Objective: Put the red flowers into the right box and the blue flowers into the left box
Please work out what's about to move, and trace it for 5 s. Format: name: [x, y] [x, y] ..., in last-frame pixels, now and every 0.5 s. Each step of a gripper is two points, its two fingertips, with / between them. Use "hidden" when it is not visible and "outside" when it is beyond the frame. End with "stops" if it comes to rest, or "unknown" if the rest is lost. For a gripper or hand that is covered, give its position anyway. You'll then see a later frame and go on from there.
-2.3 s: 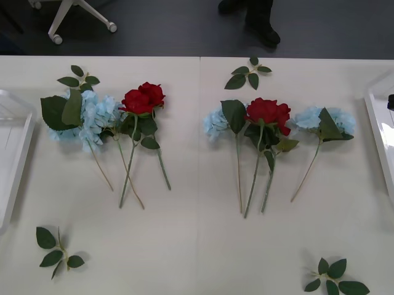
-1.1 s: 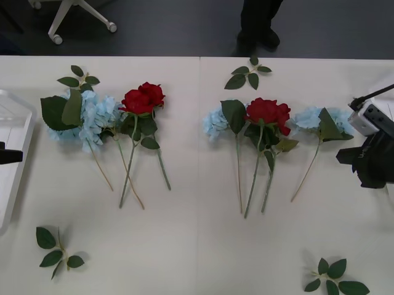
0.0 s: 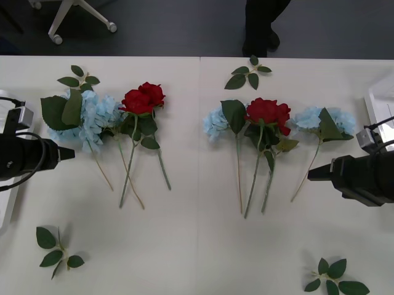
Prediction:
blue hydrangea: [76, 130] [76, 130] [76, 129] [77, 128] [79, 126] [64, 118] [37, 108] hidden hidden hidden hidden
blue hydrangea: [321, 141] [321, 141] [321, 141] [321, 141] [321, 141] [321, 141] [321, 142] [321, 145] [320, 136] [352, 100] [326, 83]
robot's left gripper: [71, 154]/[38, 160] [90, 146]/[59, 155] [109, 144]/[81, 152] [108, 149]/[87, 154] [98, 153]/[98, 153] [87, 145]/[87, 145] [25, 142]/[25, 142] outside outside outside outside
robot's right gripper: [311, 177]/[341, 193] [318, 165]/[351, 184] [308, 160]/[340, 175] [298, 164]/[331, 173] [297, 164]/[329, 175] [301, 164]/[326, 172] [307, 166]/[322, 171] [315, 170]/[315, 170] [319, 166]/[319, 166] [365, 141]/[365, 141] [355, 128]/[355, 128]

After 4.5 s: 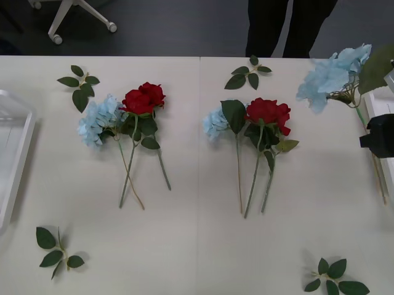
blue hydrangea: [352, 100] [326, 83] [268, 68] [209, 43] [176, 41] [113, 62] [65, 74] [51, 76] [46, 79] [38, 75] [11, 74]
robot's left gripper: outside outside [13, 132]/outside [49, 134]/[33, 133] [72, 158]/[61, 130] [94, 163]/[90, 126] [122, 171]/[118, 135] [121, 159]/[120, 147] [120, 153]/[120, 153] [117, 151]/[117, 151] [82, 141]/[82, 141]
robot's right gripper: [365, 141]/[365, 141] [355, 128]/[355, 128] [294, 111]/[294, 111] [216, 76]/[216, 76] [183, 68]/[183, 68] [131, 107]/[131, 107] [94, 121]/[94, 121] [86, 123]/[86, 122] [85, 129]/[85, 129] [75, 141]/[95, 114] [70, 148]/[99, 108]

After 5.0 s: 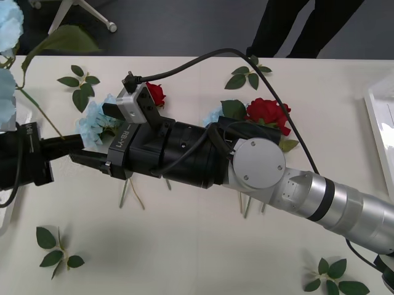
robot's left gripper: [82, 141]/[82, 141] [5, 157]/[5, 157] outside outside outside outside outside [41, 138]/[12, 157] [89, 133]/[58, 151] [120, 138]/[90, 152] [123, 143]/[94, 156]
robot's right gripper: [70, 148]/[99, 108] [124, 119]/[144, 80] [216, 118]/[220, 89] [246, 151]/[266, 133] [241, 158]/[274, 151] [244, 159]/[281, 159] [258, 152]/[293, 163] [272, 152]/[306, 164] [267, 164]/[301, 173] stops

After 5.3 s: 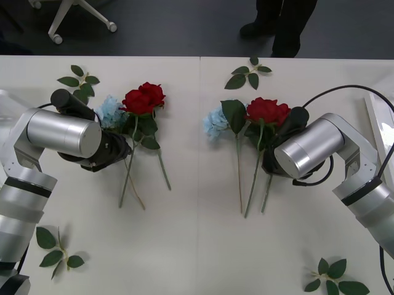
blue hydrangea: [111, 140] [113, 142] [100, 122] [39, 117] [1, 175] hidden hidden hidden hidden hidden hidden
red rose: [275, 149] [275, 152] [286, 138] [324, 112] [377, 92] hidden hidden hidden hidden hidden hidden
red rose: [137, 136] [137, 138] [129, 135] [124, 147] stops
red rose: [260, 146] [260, 146] [262, 141] [273, 141] stops
robot's left gripper: [129, 151]/[102, 162] [126, 160]/[125, 161] [113, 143]/[113, 143] [53, 136]/[53, 136] outside outside outside outside outside [13, 170]/outside [83, 149]/[47, 156]
robot's right gripper: [269, 167]/[291, 171] [274, 170]/[275, 170] [289, 158]/[290, 158] [329, 136]/[330, 136] [386, 122]/[387, 122] outside outside outside outside outside [376, 110]/outside

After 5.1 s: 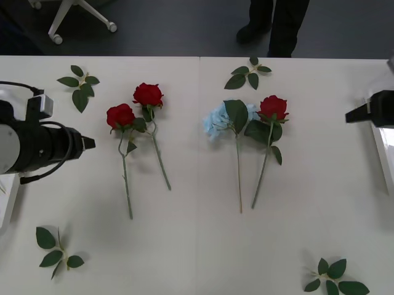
red rose: [125, 149] [125, 149] [125, 150] [125, 147] [124, 137] [122, 122] [129, 103] [130, 98] [148, 89] [157, 88] [159, 88]
red rose: [271, 140] [271, 140] [271, 140] [271, 140] [271, 140] [271, 140] [271, 140] [272, 142] [293, 138] [361, 80] hidden
robot's left gripper: [92, 143]/[56, 152] [120, 136]/[87, 140] [135, 140]/[105, 145] [121, 143]/[117, 144] [122, 131]/[122, 131] [123, 118]/[123, 118] [135, 101]/[135, 101] [136, 108]/[136, 107] [162, 108]/[162, 107] [173, 104]/[173, 103] [173, 104]/[173, 103]
robot's right gripper: [347, 119]/[381, 122] [277, 153]/[308, 148] [241, 160]/[273, 160] [239, 166]/[269, 170] [242, 164]/[272, 168] [251, 158]/[281, 164] [253, 161]/[283, 167] [262, 164]/[276, 167] [284, 166]/[284, 166] [374, 124]/[374, 125] outside

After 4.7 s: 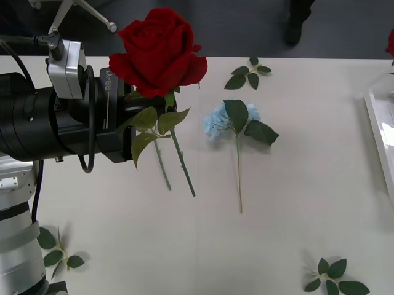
robot's right gripper: outside outside outside outside outside outside [321, 89]/[339, 78] [228, 159]/[242, 132] [179, 181]/[191, 149] [160, 177]/[169, 155] [164, 166]/[164, 165]

